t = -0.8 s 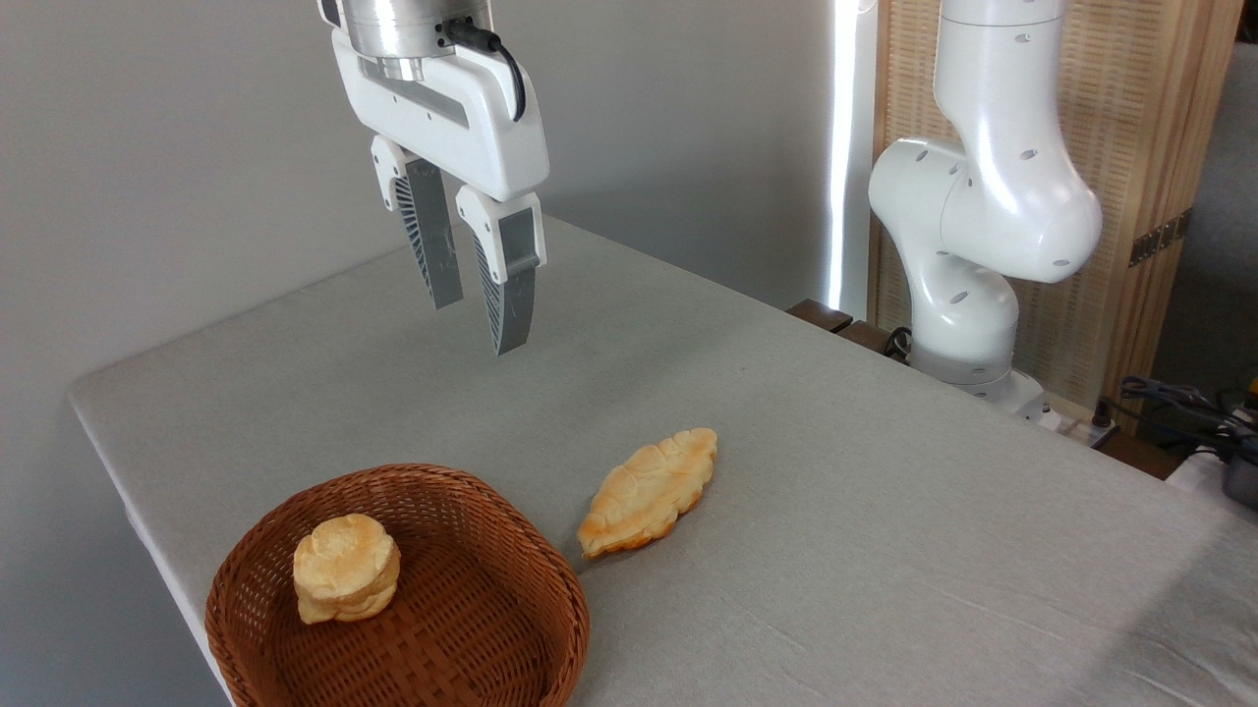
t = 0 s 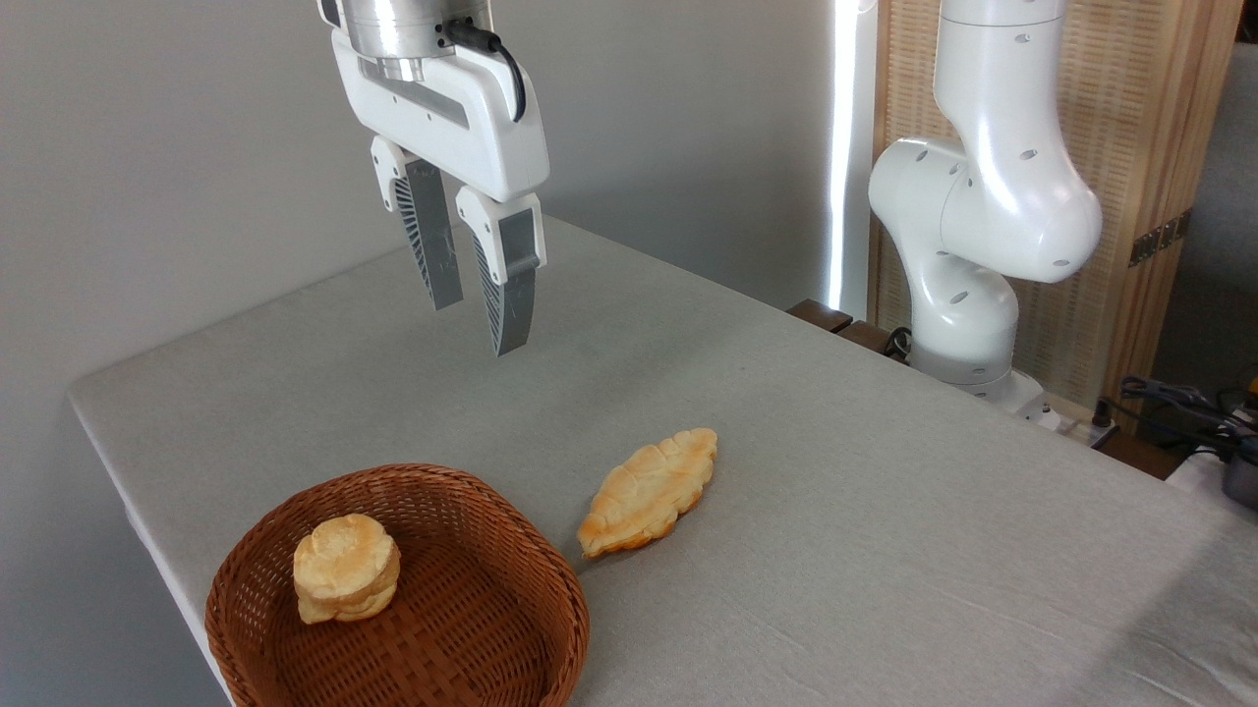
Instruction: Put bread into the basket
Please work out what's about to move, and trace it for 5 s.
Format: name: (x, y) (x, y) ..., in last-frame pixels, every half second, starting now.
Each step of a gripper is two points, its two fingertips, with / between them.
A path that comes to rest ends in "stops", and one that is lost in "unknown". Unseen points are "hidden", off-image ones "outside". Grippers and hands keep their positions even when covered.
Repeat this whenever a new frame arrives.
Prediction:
long oval bread: (649, 493) (649, 493) (649, 493) (649, 493) (649, 493) (649, 493) (627, 460) (606, 427) (510, 476) (392, 560) (387, 572)
robot gripper: (448, 304)/(511, 350) (508, 368)/(576, 413) (568, 432)/(640, 477) (599, 461)/(671, 505) (611, 467)/(678, 510) (623, 473)/(686, 515) (607, 438)/(661, 474) (590, 403)/(635, 434) (500, 446)/(540, 480) (387, 523)/(427, 567) (379, 526)/(429, 588)

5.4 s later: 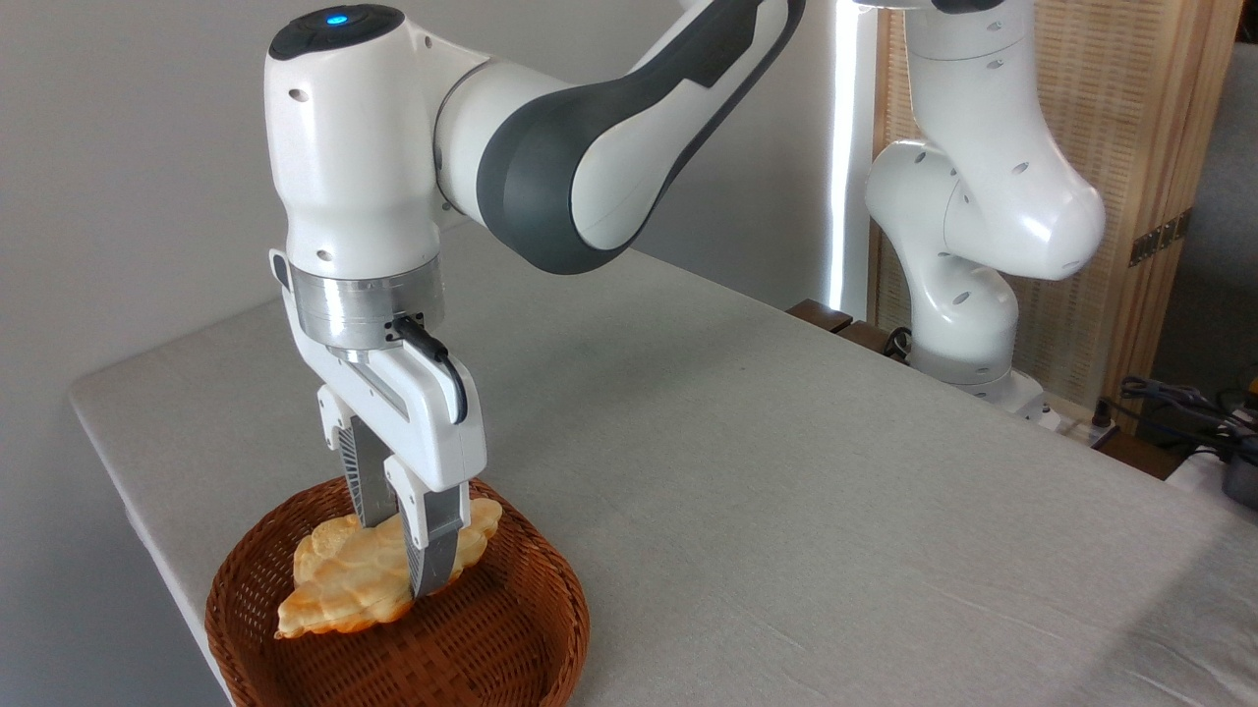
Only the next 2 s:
long oval bread: (387, 573) (391, 599) (395, 624) stops
robot gripper: (379, 524)/(430, 591) (388, 463)/(444, 524) (397, 403)/(458, 458) (422, 361)/(483, 412) (446, 320)/(507, 367)

